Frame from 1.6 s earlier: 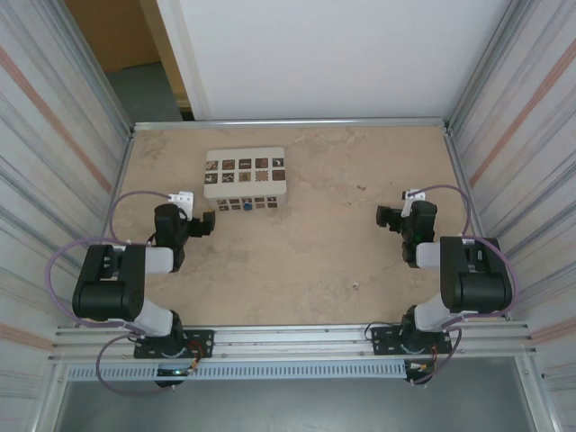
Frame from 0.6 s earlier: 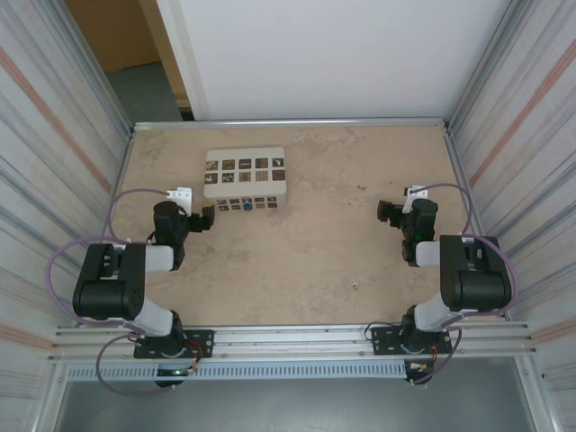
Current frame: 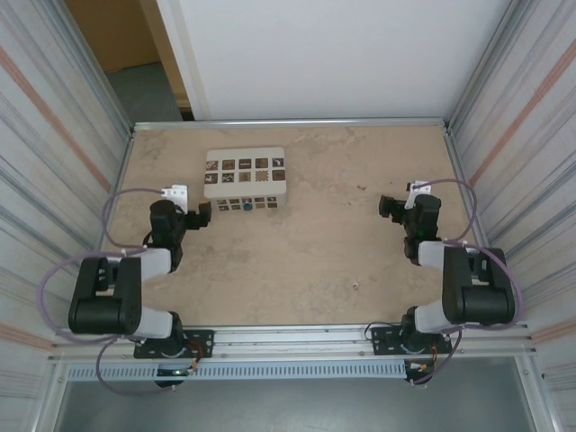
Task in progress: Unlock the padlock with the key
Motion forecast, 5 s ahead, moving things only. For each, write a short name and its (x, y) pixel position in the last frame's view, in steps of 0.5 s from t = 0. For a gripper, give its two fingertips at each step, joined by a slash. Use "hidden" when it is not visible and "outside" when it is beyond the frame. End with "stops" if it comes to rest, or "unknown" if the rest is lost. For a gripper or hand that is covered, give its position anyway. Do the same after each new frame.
white box with picture squares: (246, 178) (246, 178) (246, 178) (247, 178) (249, 178) (254, 180) (261, 193) (266, 204) stops
small blue padlock: (248, 206) (248, 206) (248, 206) (249, 206) (250, 205) (256, 208) (270, 221) (279, 231) stops
robot's left gripper: (174, 200)/(204, 202) (156, 178)/(189, 174) (177, 197)/(199, 181) (193, 190)/(211, 174) (208, 188)/(225, 173) (216, 192)/(235, 178) (229, 214)/(251, 204) (235, 230)/(259, 222) (226, 222)/(249, 212) (238, 239)/(262, 236) (261, 259)/(286, 260)
robot's right gripper: (388, 196)/(418, 199) (388, 179)/(417, 186) (327, 182)/(353, 188) (291, 177)/(315, 183) (274, 174)/(295, 181) (271, 176)/(293, 184) (281, 187)/(304, 193) (284, 192)/(308, 198) (294, 188)/(321, 192) (321, 210)/(349, 214) (344, 251)/(370, 252)

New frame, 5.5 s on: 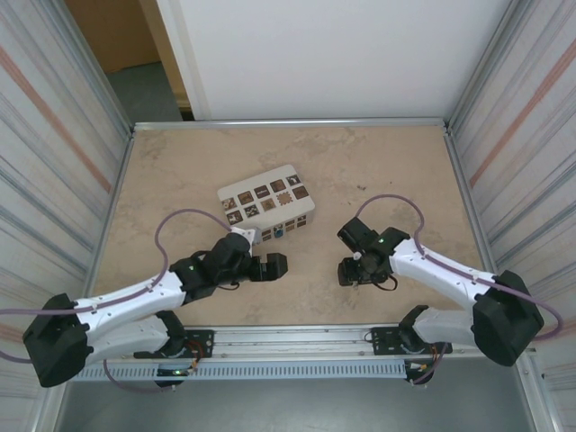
small silver key: (356, 283) hidden (356, 283) hidden hidden hidden hidden hidden (282, 231) stops
robot's left gripper: (261, 264)/(286, 264) (258, 266)/(283, 264) (257, 265)/(283, 264) (257, 265)/(282, 264) (253, 263)/(279, 262) (248, 256)/(268, 244) (263, 254)/(267, 232) (277, 250)/(275, 228) (286, 244)/(283, 225) (285, 242)/(282, 226) (284, 240)/(282, 227)
robot's right gripper: (346, 279)/(365, 277) (350, 284)/(361, 283) (353, 285)/(360, 284) (355, 284)/(357, 283) (356, 280)/(357, 280) (347, 257)/(347, 257) (328, 234)/(329, 234) (296, 224)/(297, 224) (282, 228)/(283, 228) stops

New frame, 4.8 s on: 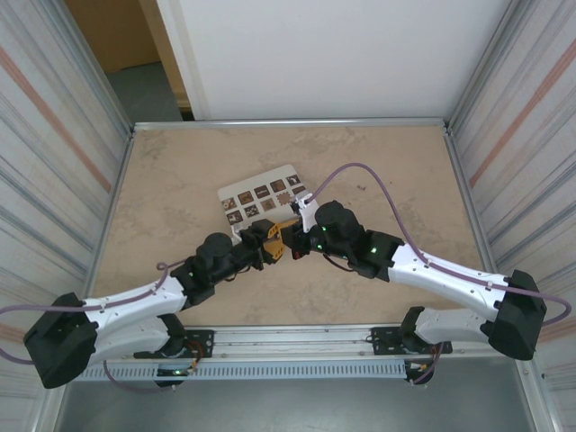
small silver key: (279, 233) (278, 234) (278, 234) (272, 232) (258, 216) (267, 212) (271, 213) (272, 213) (272, 214) (274, 215) (289, 222)
robot's left gripper: (285, 241)/(282, 226) (284, 239)/(282, 229) (283, 237)/(282, 233) (274, 234)/(274, 233) (256, 209)/(256, 209) (269, 197)/(269, 197) (272, 198)/(273, 198) (273, 196)/(274, 196) (274, 197)/(274, 197) (272, 199)/(273, 199) (248, 215)/(261, 217)
robot's right gripper: (280, 229)/(280, 229) (279, 230)/(279, 230) (279, 230)/(279, 230) (280, 232)/(284, 230) (296, 218)/(308, 214) (290, 217)/(296, 213) (277, 218)/(281, 215) (274, 216)/(277, 214) (274, 214)/(275, 213) (275, 215)/(275, 215) (293, 225)/(293, 225)

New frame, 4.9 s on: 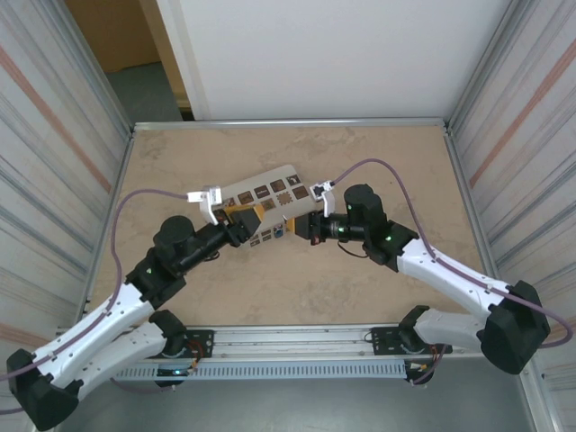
white box with picture squares: (266, 204) (266, 204) (266, 203) (267, 200) (267, 192) (266, 185) (266, 185) (266, 186) (262, 187) stops
small blue padlock: (278, 232) (278, 232) (278, 231) (277, 229) (273, 221) (269, 214) (269, 214) (269, 214) hidden hidden hidden
small silver key: (285, 220) (303, 227) (303, 228) (302, 229) (298, 218) (293, 205) (285, 186) (281, 185) (275, 189) (270, 192) (269, 193)
robot's left gripper: (251, 208)/(262, 209) (247, 252)/(262, 250) (251, 249)/(265, 241) (250, 237)/(263, 226) (246, 211)/(259, 201) (252, 220)/(269, 216) (249, 230)/(267, 226) (250, 228)/(268, 224) (249, 223)/(265, 219) (249, 219)/(264, 219) (249, 218)/(262, 218)
robot's right gripper: (289, 223)/(289, 223) (307, 231)/(307, 230) (309, 233)/(309, 233) (307, 232)/(307, 232) (304, 227)/(304, 227) (297, 208)/(297, 208) (286, 188)/(286, 188) (284, 190)/(284, 190) (273, 198)/(273, 198) stops

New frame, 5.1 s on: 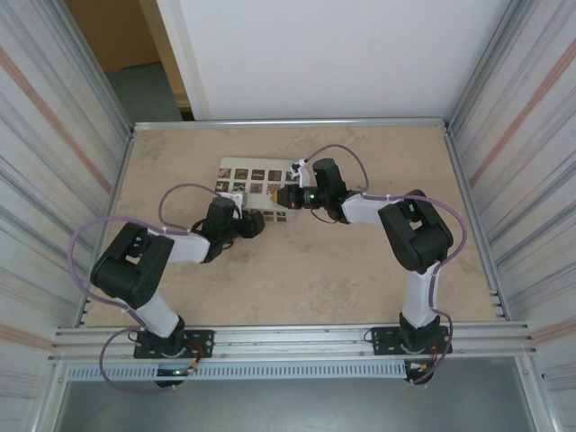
white box with picture squares: (258, 189) (258, 188) (257, 188) (258, 187) (260, 188) (263, 194) (266, 198) (269, 201) (272, 204) stops
small silver key: (269, 193) (268, 193) (267, 193) (267, 194) (269, 197) (283, 204) (290, 220) (293, 238) (295, 251) (291, 246) (288, 240)
robot's left gripper: (249, 219)/(262, 219) (251, 221)/(261, 221) (251, 220)/(262, 219) (256, 219)/(264, 218) (258, 219)/(264, 219) (259, 225)/(264, 225) (267, 232)/(272, 230) (274, 233)/(279, 231) stops
robot's right gripper: (273, 198)/(273, 198) (273, 198)/(273, 198) (271, 199)/(272, 199) (271, 200)/(271, 200) (271, 202)/(272, 202) (283, 208)/(283, 208) (304, 229)/(305, 229) (302, 258)/(302, 258) (296, 252)/(296, 252) (292, 248)/(292, 248) (288, 246)/(289, 245)

